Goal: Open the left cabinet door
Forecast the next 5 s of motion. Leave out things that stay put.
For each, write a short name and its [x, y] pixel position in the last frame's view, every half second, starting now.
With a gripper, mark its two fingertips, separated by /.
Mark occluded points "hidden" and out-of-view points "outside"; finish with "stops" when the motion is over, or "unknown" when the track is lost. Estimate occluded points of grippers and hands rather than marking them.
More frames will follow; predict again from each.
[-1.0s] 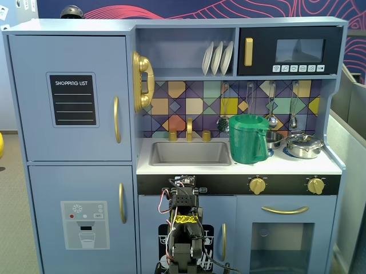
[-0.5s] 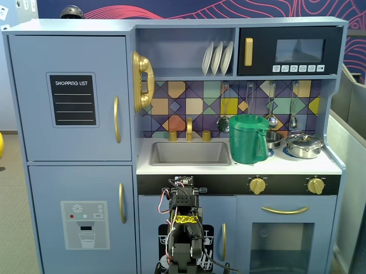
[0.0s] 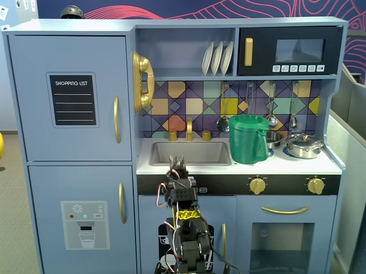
blue cabinet door with shopping list: [73, 99] [73, 99] [73, 99] [73, 99] [73, 99] [73, 99] [73, 99] [67, 104] stops
gripper: [181, 206]/[178, 206] [168, 157]/[165, 158] [151, 141]/[145, 141] [140, 134]/[131, 136] [130, 123]/[122, 127] [123, 124]/[116, 127] [110, 125]/[104, 128] [85, 136]/[81, 142] [110, 141]/[105, 146] [149, 144]/[144, 147] [146, 147]/[142, 149]

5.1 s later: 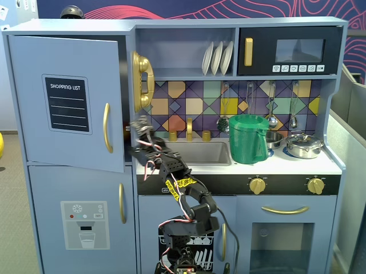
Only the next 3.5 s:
blue cabinet door with shopping list: [69, 103] [55, 107] [42, 111] [37, 112] stops
gripper: [138, 142]/[133, 145] [98, 143]/[95, 147] [66, 153]/[63, 158] [142, 148]/[140, 150] [190, 221]/[186, 221] [191, 233]/[188, 232] [189, 239]/[185, 239] [189, 239]/[188, 239]

